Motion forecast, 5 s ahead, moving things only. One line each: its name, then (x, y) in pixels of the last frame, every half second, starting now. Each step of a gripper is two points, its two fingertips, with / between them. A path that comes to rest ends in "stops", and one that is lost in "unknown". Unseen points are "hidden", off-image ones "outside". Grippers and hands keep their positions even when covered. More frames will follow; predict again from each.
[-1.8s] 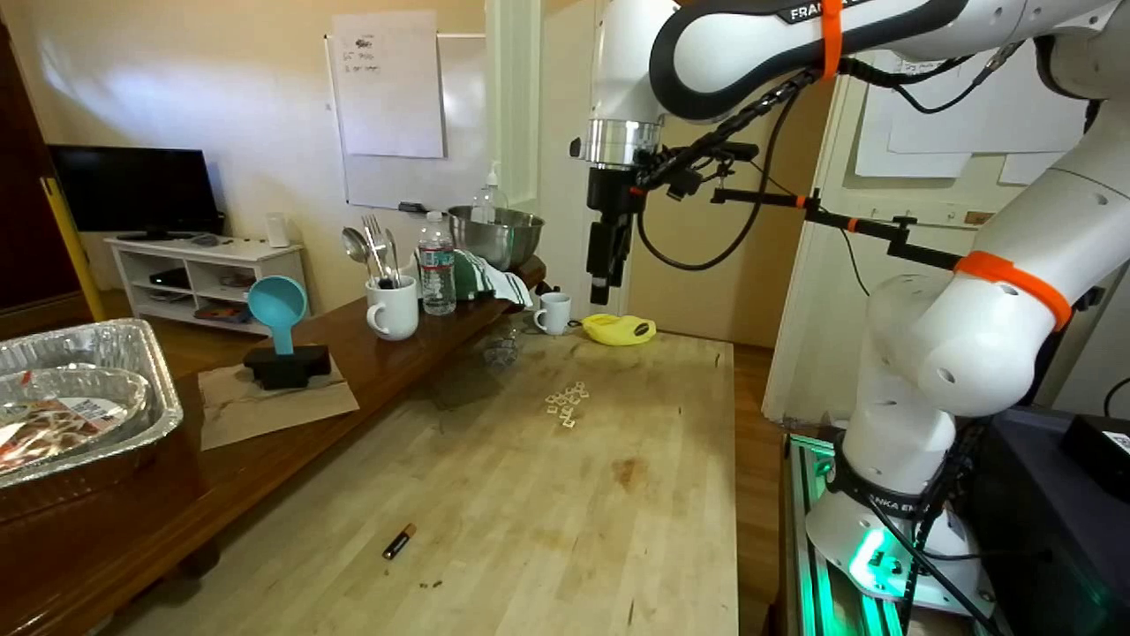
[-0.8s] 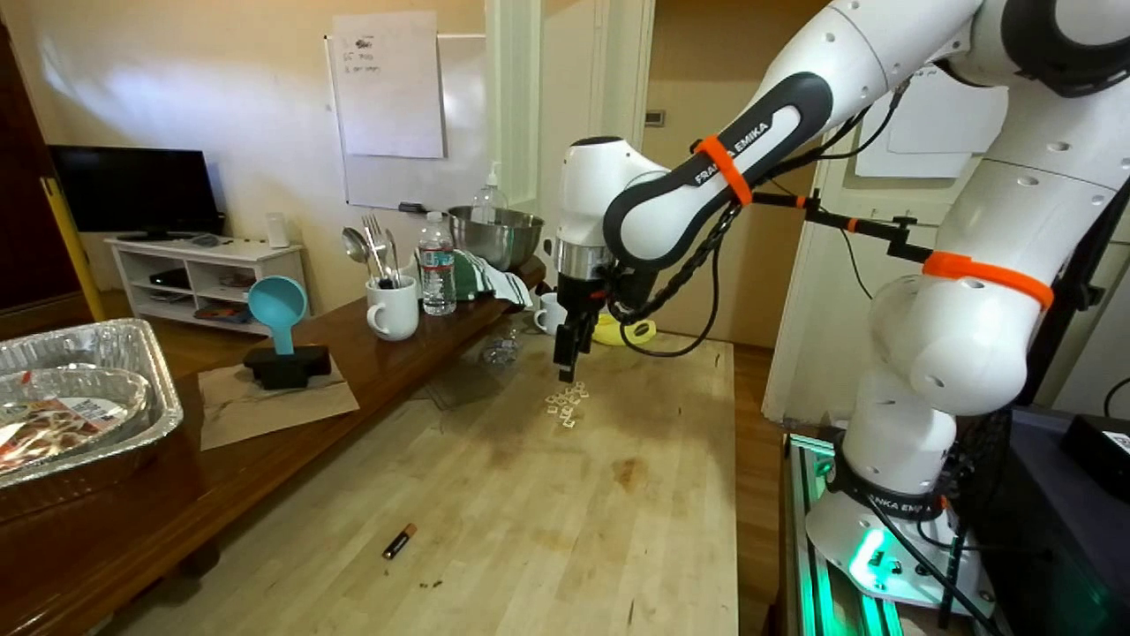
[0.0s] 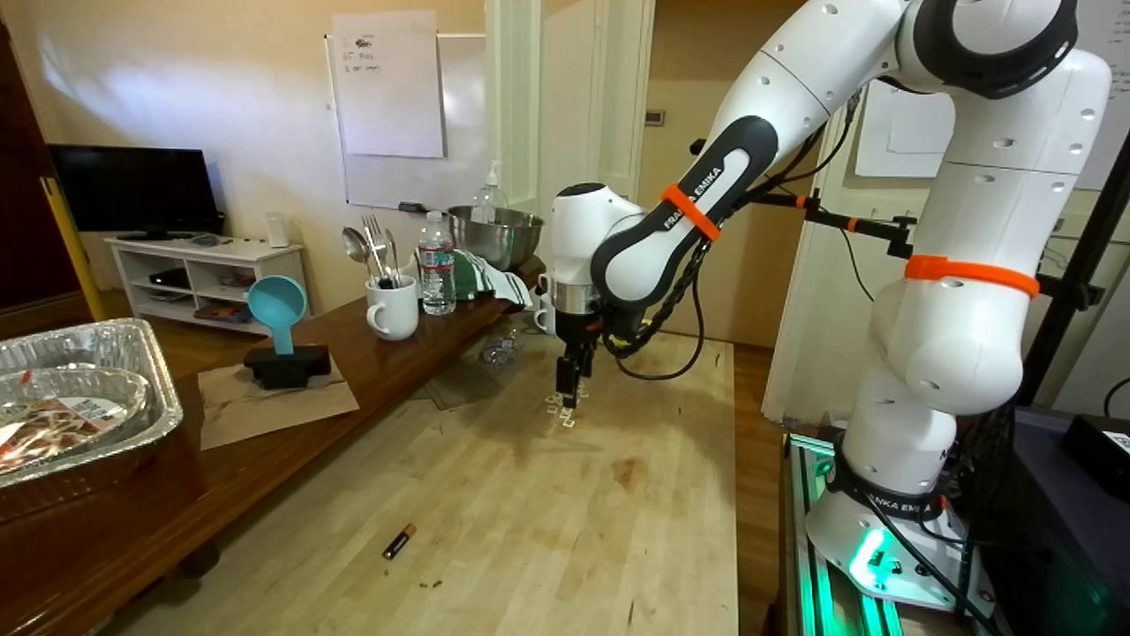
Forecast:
gripper: (585, 376)/(571, 405) (567, 379)/(551, 406) (566, 397)/(553, 423) (565, 396)/(553, 423) (561, 404)/(557, 420) (566, 413)/(566, 413) (565, 420)/(565, 420) (559, 422)/(559, 423) (546, 430)/(547, 431) stops

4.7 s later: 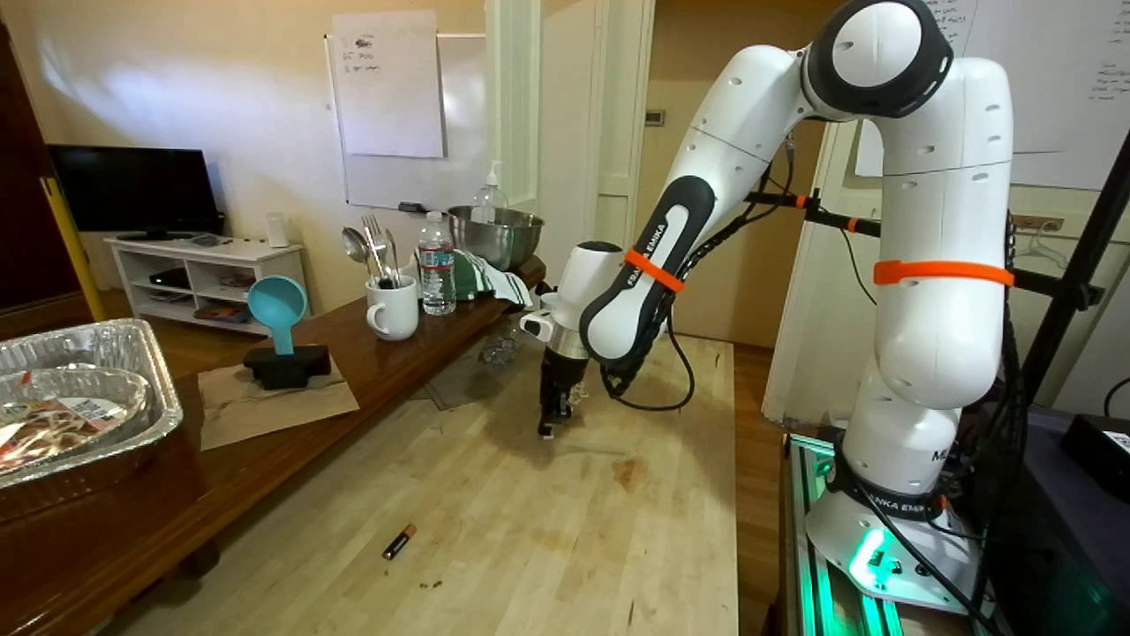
gripper: (544, 432)/(544, 432) (542, 419)/(542, 419) (562, 402)/(562, 402) (571, 405)/(571, 405) (566, 410)/(566, 411) (563, 411)/(563, 411) (557, 414)/(556, 414) (552, 418)/(552, 418) (549, 421)/(549, 421) stops

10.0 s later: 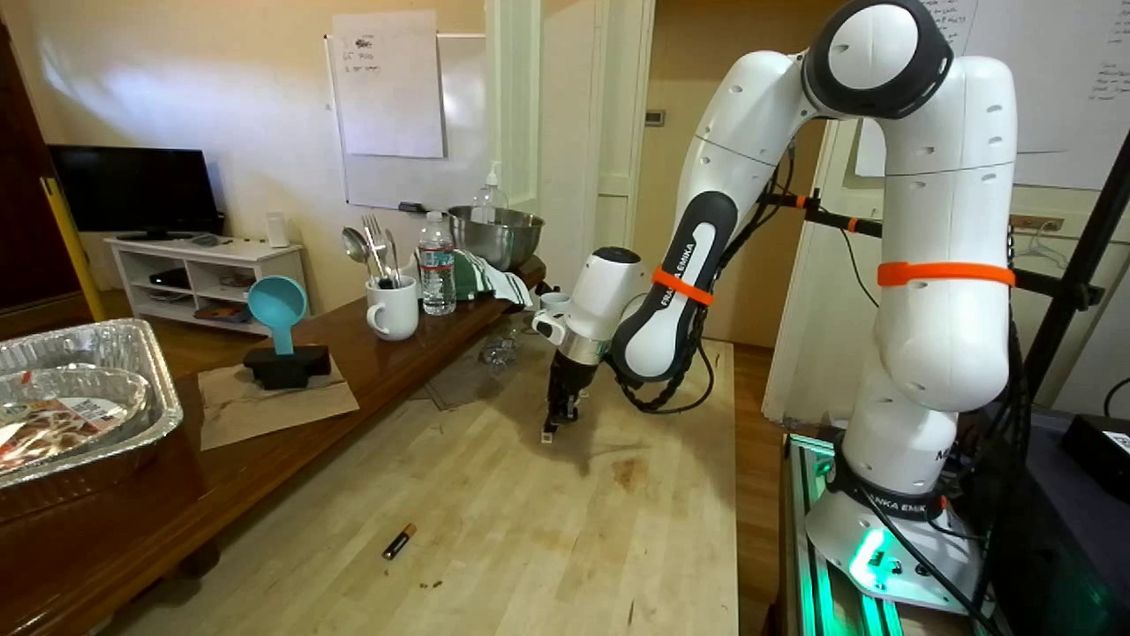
small cream letter tile: hidden hidden hidden hidden (567, 410) (567, 410) (566, 411) (559, 417) (553, 424) stops
gripper: (549, 429)/(549, 430) (549, 429)/(549, 430) (549, 427)/(549, 427) (547, 415)/(547, 415) (563, 394)/(563, 395) (571, 400)/(571, 400) (572, 409)/(572, 409) (567, 413)/(567, 414) (559, 421)/(559, 421) stops

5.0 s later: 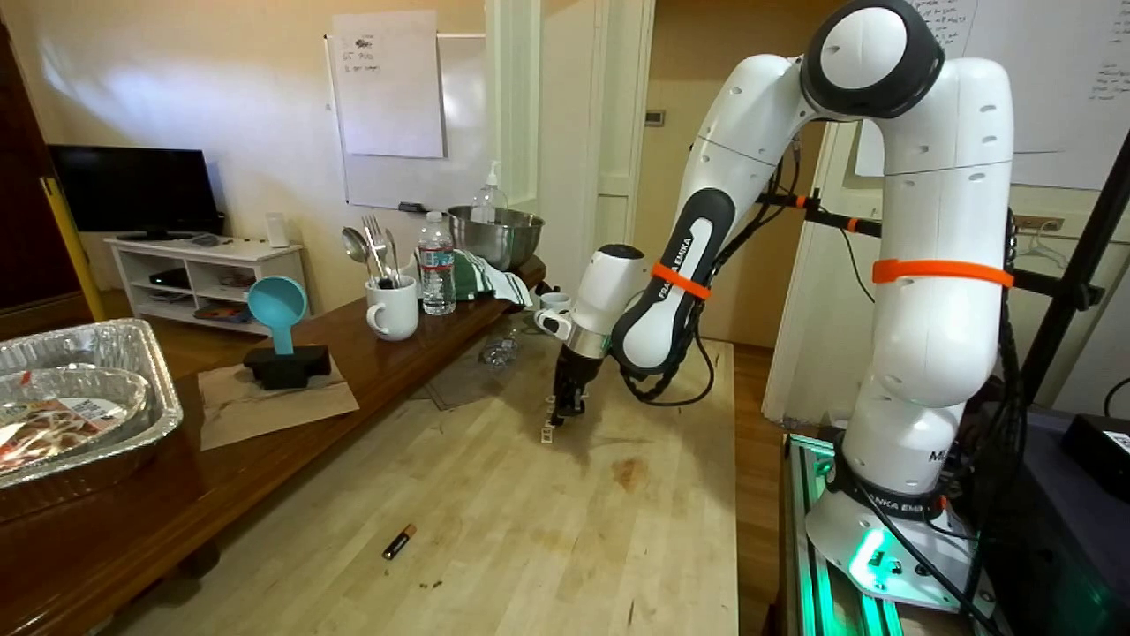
gripper: (556, 423)/(556, 423) (554, 424)/(554, 424) (553, 425)/(553, 425) (553, 425)/(553, 425) (552, 426)/(552, 426) (552, 419)/(552, 420) (562, 388)/(562, 389) (581, 378)/(581, 378) (577, 392)/(577, 392) (577, 397)/(577, 397) (572, 404)/(572, 404)

